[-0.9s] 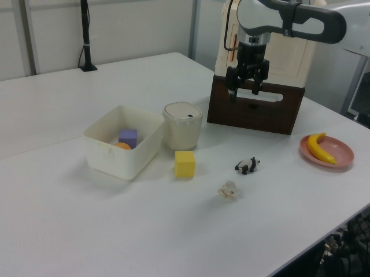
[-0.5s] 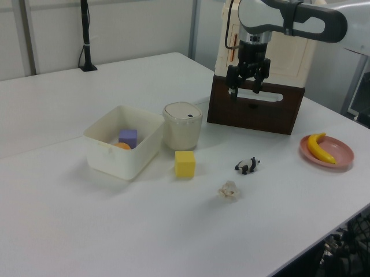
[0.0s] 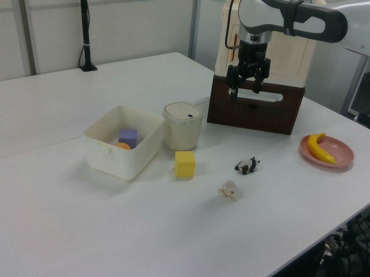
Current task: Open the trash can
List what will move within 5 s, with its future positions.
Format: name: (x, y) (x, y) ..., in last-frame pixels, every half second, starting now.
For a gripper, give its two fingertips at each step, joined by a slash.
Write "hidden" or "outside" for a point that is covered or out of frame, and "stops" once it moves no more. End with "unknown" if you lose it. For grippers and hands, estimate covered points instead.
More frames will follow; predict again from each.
gripper: (255, 93)/(235, 99) (255, 93)/(235, 99) (250, 97)/(239, 101) (245, 100)/(244, 100) (250, 98)/(239, 102) (246, 101)/(243, 101) (237, 101)/(237, 101) (209, 92)/(209, 92) (188, 99)/(188, 99) (185, 113)/(184, 113) (185, 101)/(185, 101)

